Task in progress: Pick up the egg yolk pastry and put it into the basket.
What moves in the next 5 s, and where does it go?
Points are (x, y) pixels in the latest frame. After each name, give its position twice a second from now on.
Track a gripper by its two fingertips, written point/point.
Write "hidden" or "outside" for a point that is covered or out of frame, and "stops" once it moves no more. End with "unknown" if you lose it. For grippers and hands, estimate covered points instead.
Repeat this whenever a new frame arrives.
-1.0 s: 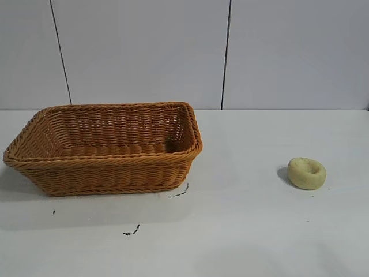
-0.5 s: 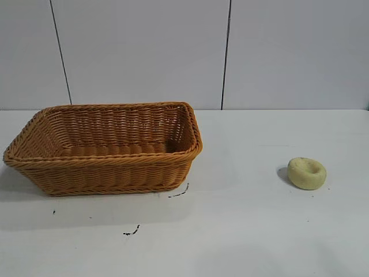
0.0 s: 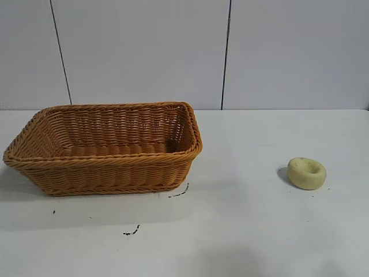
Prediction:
pale yellow egg yolk pastry: (307, 173) (307, 173) (307, 173) (307, 173) (307, 173) (308, 170) (316, 115) (294, 56) (175, 55) (117, 125) (118, 152)
robot's right gripper: outside outside (310, 131)/(344, 128) (304, 161)/(337, 157) (298, 177)/(329, 173) (310, 176)/(318, 175) (320, 121)/(328, 120) (305, 60)/(313, 60) (174, 54)/(181, 53) (120, 133)/(126, 131) (109, 119)/(137, 109)

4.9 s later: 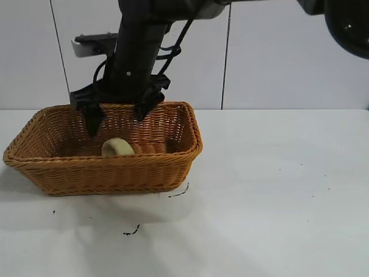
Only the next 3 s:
robot's right gripper: (108, 131)/(136, 121) (192, 78)/(218, 74) (290, 75)/(319, 72) (316, 80)/(349, 77) outside outside outside

